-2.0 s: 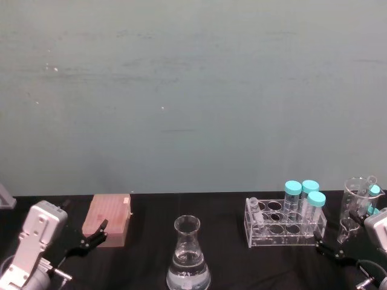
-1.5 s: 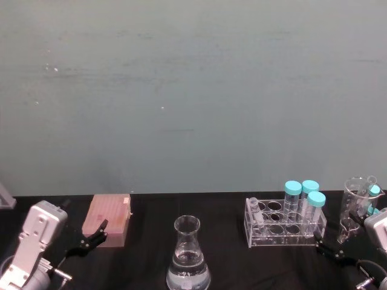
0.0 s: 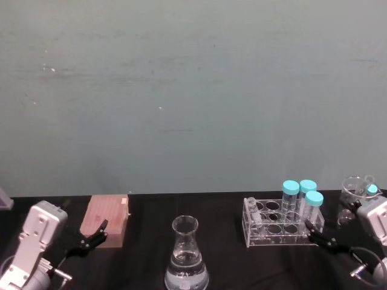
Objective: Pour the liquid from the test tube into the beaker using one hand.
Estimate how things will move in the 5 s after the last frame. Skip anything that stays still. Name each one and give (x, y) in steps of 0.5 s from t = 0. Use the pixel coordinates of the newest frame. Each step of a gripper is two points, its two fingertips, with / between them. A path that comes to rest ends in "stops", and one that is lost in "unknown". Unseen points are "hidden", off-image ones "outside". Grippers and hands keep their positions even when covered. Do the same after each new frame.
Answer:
right gripper: (307, 222)/(340, 200) (287, 210)/(317, 185) (272, 208)/(299, 180) (259, 211)/(284, 184) (250, 214)/(273, 188) (245, 215)/(267, 189) (242, 216)/(265, 189) (240, 215)/(263, 189) (239, 215)/(262, 189) (241, 213)/(260, 191) (245, 209)/(258, 195)

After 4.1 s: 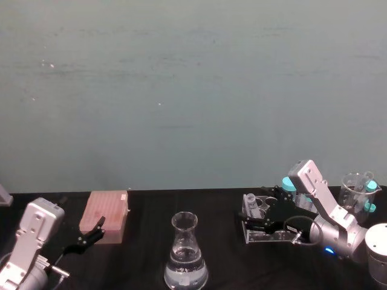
clear uncapped test tube: (258, 216) (256, 214) (254, 213) (253, 211) (256, 210) (258, 202) (260, 188) (257, 182) (254, 175) (245, 173) (230, 175)
right gripper: (238, 215)/(261, 188) (242, 212)/(259, 192) (246, 209)/(257, 196) (249, 206)/(256, 199) (251, 205)/(259, 198) (253, 197)/(261, 190) (255, 181)/(262, 174) (251, 175)/(258, 167) (247, 169)/(254, 160) (236, 167)/(243, 158) (220, 172)/(226, 162)

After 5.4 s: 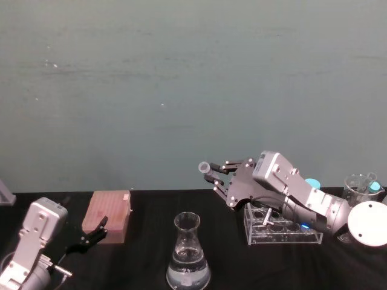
clear uncapped test tube: (216, 178) (212, 188) (209, 192) (206, 196) (203, 199) (200, 199) (199, 200) (200, 198) (200, 196) (201, 192) (201, 188)
right gripper: (206, 177)/(212, 166) (201, 190)/(205, 179) (199, 196)/(202, 185) (198, 202)/(199, 191) (196, 207)/(197, 197) (196, 207)/(195, 198) (197, 206)/(194, 199) (198, 204)/(195, 198) (199, 202)/(195, 197) (199, 199)/(195, 194) (198, 197)/(194, 192)

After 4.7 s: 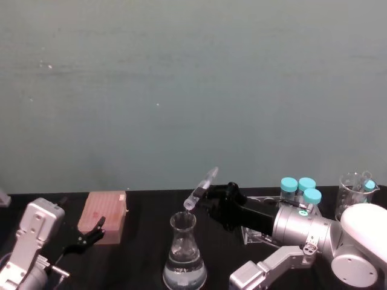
clear uncapped test tube: (201, 189) (201, 188) (203, 186) (204, 185) (204, 182) (220, 177) (244, 172) (252, 174) (256, 186) (258, 196) (255, 201)
right gripper: (198, 197)/(194, 192) (198, 196)/(194, 192) (201, 195)/(197, 190) (202, 193)/(198, 189) (202, 191)/(199, 186) (213, 183)/(215, 174) (235, 170)/(241, 159) (247, 170)/(254, 161) (251, 182)/(259, 173) (253, 193)/(260, 184) (251, 199)/(258, 190)

